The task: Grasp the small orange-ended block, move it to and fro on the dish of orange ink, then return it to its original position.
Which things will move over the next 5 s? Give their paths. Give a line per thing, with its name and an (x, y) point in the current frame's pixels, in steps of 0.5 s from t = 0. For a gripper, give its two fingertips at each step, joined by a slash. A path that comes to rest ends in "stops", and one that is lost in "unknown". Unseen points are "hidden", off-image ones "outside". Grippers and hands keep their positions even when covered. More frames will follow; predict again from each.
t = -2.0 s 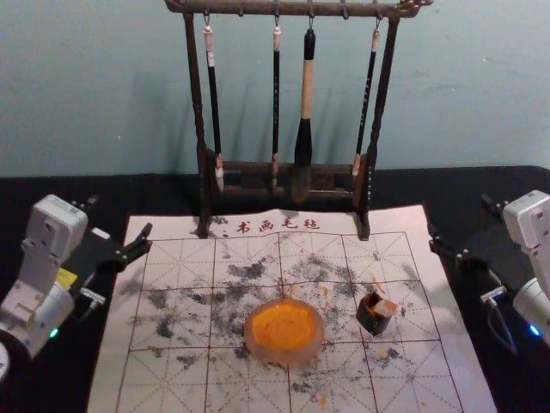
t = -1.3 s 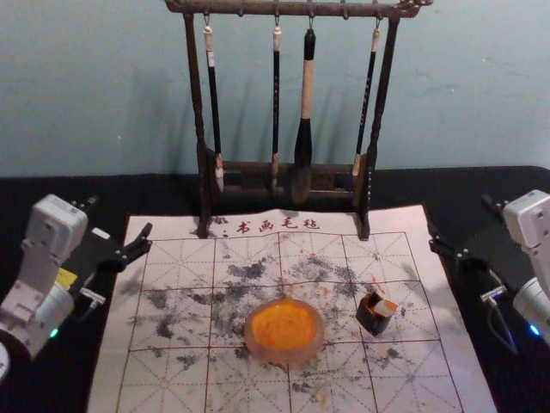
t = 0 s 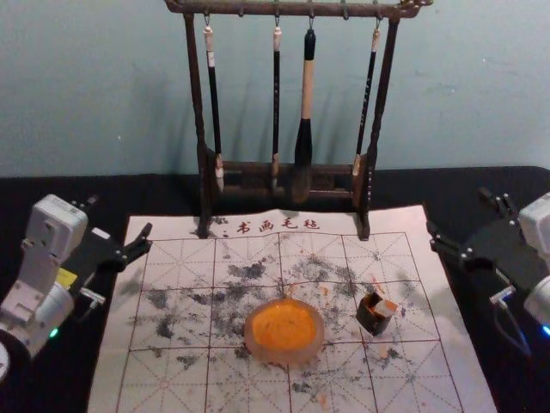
robot's right gripper: (431, 223)/(480, 191) (429, 275)/(470, 227) (412, 332)/(442, 278) (391, 340)/(418, 290) (384, 334)/(409, 285) (378, 329)/(403, 281) (376, 326)/(400, 278) (376, 326)/(400, 278) (380, 315)/(394, 288) (388, 306)/(392, 299) (389, 305)/(392, 299)

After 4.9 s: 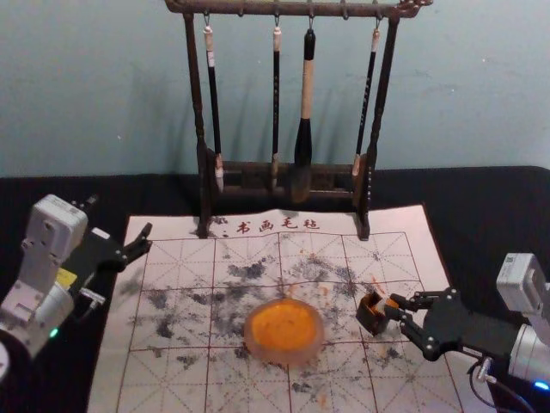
small orange-ended block: (382, 308) (384, 305) (385, 302) (383, 297) (362, 286) (332, 288) (310, 308) (297, 321) (293, 317) (298, 309) (305, 314)
robot's right gripper: (389, 305)/(392, 299) (388, 305)/(391, 299) (391, 301)/(394, 295) (399, 289)/(403, 282) (389, 264)/(392, 257) (338, 281)/(341, 274) (310, 310)/(311, 303) (303, 319)/(304, 312) (297, 314)/(298, 306) (302, 301)/(304, 295) (310, 310)/(312, 303)

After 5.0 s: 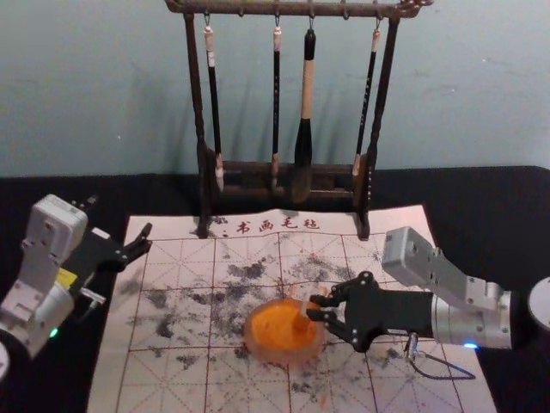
small orange-ended block: (305, 314) (299, 327) (287, 323) (284, 313) (291, 309) (296, 320) (292, 325) (287, 315) (295, 305) (309, 311) (304, 324)
robot's right gripper: (310, 310)/(312, 303) (303, 323)/(305, 316) (290, 320)/(292, 312) (286, 306)/(287, 299) (298, 301)/(300, 294) (309, 316)/(310, 309) (296, 323)/(297, 316) (291, 311)/(293, 304) (300, 298)/(301, 291) (314, 308)/(315, 301) (309, 321)/(311, 313)

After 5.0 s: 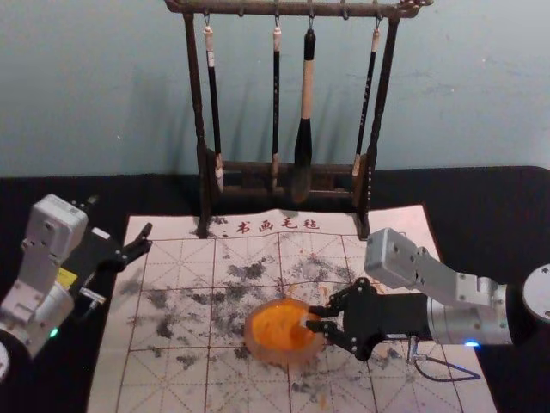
small orange-ended block: (304, 324) (292, 324) (295, 310) (299, 312) (303, 313) (311, 305) (341, 288) (367, 277) (379, 288) (384, 295) (386, 298)
robot's right gripper: (309, 321)/(311, 313) (296, 323)/(297, 315) (297, 307)/(298, 300) (309, 307)/(310, 300) (303, 318)/(304, 310) (313, 305)/(315, 298) (341, 278)/(343, 271) (380, 271)/(383, 264) (390, 287)/(392, 280) (399, 289)/(402, 282) (401, 291)/(403, 285)

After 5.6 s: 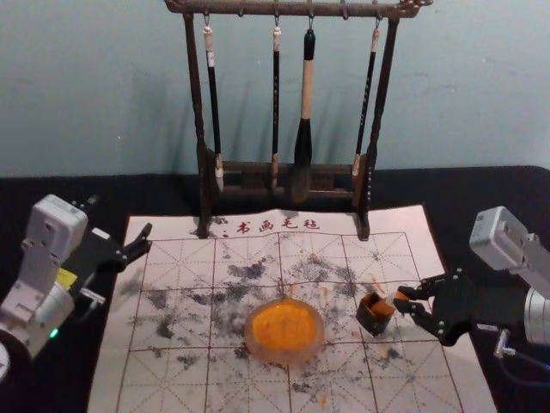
robot's right gripper: (398, 299)/(400, 293) (393, 302)/(395, 296) (387, 301)/(389, 295) (386, 301)/(388, 295) (386, 301)/(388, 294) (386, 301)/(388, 294) (380, 310)/(388, 285) (377, 322)/(393, 274) (370, 278)/(397, 227) (415, 235)/(464, 202) (427, 253)/(476, 226)

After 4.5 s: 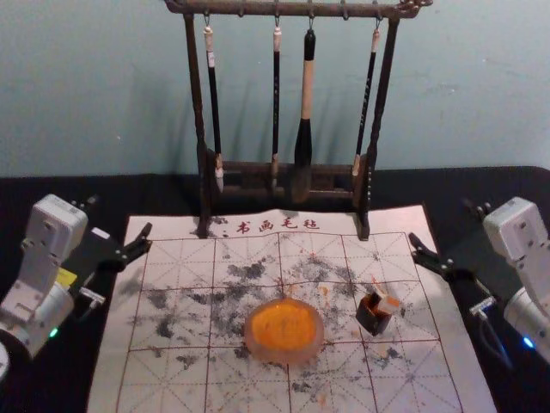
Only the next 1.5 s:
robot's right gripper: (415, 235)/(464, 202) (427, 253)/(476, 226) stops

